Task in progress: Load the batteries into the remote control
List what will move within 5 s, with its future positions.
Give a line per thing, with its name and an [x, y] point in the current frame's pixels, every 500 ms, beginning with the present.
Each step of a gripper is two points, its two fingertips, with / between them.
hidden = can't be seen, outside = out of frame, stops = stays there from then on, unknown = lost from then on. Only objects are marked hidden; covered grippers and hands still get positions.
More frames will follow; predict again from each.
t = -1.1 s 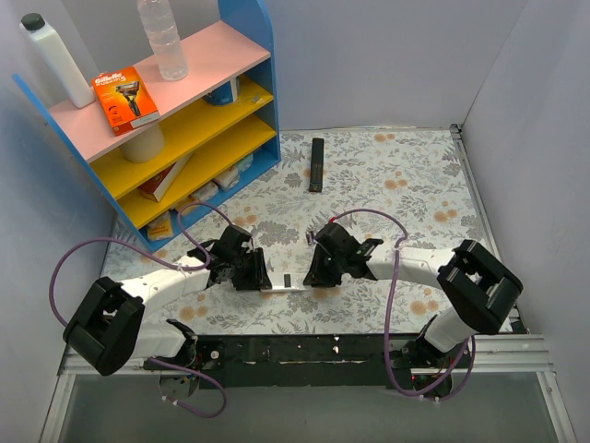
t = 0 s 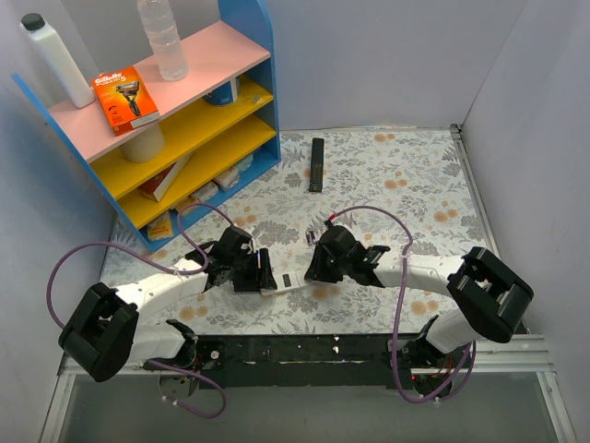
white remote control: [284, 281] [284, 281] [284, 281] [284, 281] [284, 281] [284, 281] [286, 280] [293, 275] stops
robot's left gripper: [259, 289]/[276, 287] [253, 273]/[278, 274] [253, 278]/[277, 277] [254, 286]/[275, 286] [260, 288]/[276, 287] [262, 291]/[274, 290] [263, 290]/[275, 289] [269, 277]/[288, 276] [230, 223]/[261, 214] [144, 181]/[177, 165] [123, 175]/[156, 158]
robot's right gripper: [306, 276]/[311, 277] [307, 271]/[315, 271] [307, 276]/[315, 276] [304, 277]/[312, 277] [302, 277]/[309, 276] [297, 276]/[304, 275] [296, 275]/[307, 273] [328, 225]/[349, 227] [409, 195]/[442, 203] [448, 173]/[488, 182] [451, 173]/[492, 182]

